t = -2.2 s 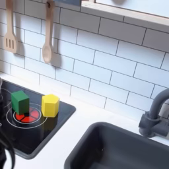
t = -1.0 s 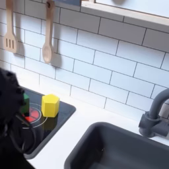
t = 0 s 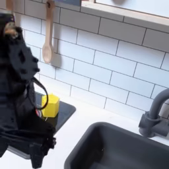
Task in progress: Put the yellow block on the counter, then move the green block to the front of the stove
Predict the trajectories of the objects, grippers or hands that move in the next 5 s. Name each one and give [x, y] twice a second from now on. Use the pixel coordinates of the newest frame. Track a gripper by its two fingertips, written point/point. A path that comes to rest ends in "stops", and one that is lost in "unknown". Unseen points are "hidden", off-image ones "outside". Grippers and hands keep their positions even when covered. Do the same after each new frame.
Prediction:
gripper: [4, 153]/[37, 161] [30, 148]/[62, 156] [42, 139]/[72, 145] [50, 131]/[78, 136] [49, 122]/[75, 126] [48, 122]/[75, 125] [48, 122]/[75, 125] [49, 122]/[75, 125] [58, 110]/[82, 112] [67, 95]/[89, 95] [65, 90]/[86, 90]

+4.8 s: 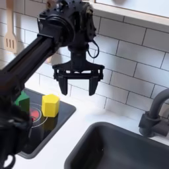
gripper: [67, 90]/[88, 90] [61, 91]/[83, 92] [47, 91]/[70, 92] [39, 90]/[64, 91] [38, 89]/[61, 89] [37, 85]/[60, 85] [34, 86]/[56, 86] [32, 94]/[54, 95] [31, 94]/[53, 95] [31, 94]/[53, 94] [31, 98]/[53, 99]

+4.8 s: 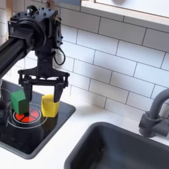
yellow pentagonal block: [50, 106] [50, 106] [50, 106] [50, 106] [50, 106] [50, 106] [48, 106] [46, 105] [45, 106] [43, 105] [41, 104]
gripper: [31, 96]/[53, 97] [34, 101]/[56, 101] [38, 101]/[59, 102] [40, 97]/[60, 98] [39, 99]/[59, 99] [37, 103]/[57, 104] [39, 103]/[55, 104] [38, 103]/[53, 104] [35, 104]/[50, 104] [33, 101]/[48, 101] [32, 101]/[48, 101]

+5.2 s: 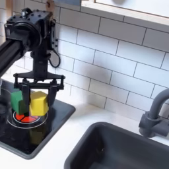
yellow pentagonal block: [39, 104] [32, 110] [25, 116] [22, 110] [24, 101] [21, 105] [18, 111] [20, 116] [24, 120] [29, 120] [39, 122]
gripper: [29, 101]/[45, 101] [23, 106]/[40, 106] [11, 113]/[30, 114] [9, 108]/[28, 109] [12, 98]/[30, 98] [10, 103]/[28, 103] [6, 109]/[24, 110] [6, 114]/[24, 115] [13, 117]/[31, 118] [19, 118]/[37, 119] [29, 120]/[47, 122]

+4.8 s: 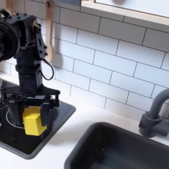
yellow pentagonal block: [34, 121] [46, 122] [58, 119] [68, 112] [71, 109] [73, 111] [73, 112] [71, 114] [70, 116] [69, 118] [69, 118]
gripper: [25, 120]/[43, 120] [35, 122]/[54, 123] [48, 118]/[66, 119] [59, 110]/[75, 110] [61, 107]/[77, 107] [63, 109]/[79, 110] [63, 110]/[79, 111] [62, 113]/[77, 113] [61, 114]/[77, 115] [57, 116]/[78, 117] [57, 117]/[78, 118]

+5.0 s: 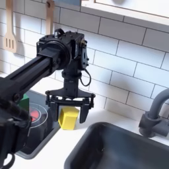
gripper: [57, 117]/[78, 118] [59, 112]/[81, 113] [60, 106]/[82, 107] [57, 111]/[79, 113] [49, 112]/[72, 114] [41, 115]/[65, 116] [35, 119]/[59, 121] [30, 125]/[55, 127] [27, 121]/[52, 123] [27, 115]/[52, 116] [23, 109]/[47, 110]

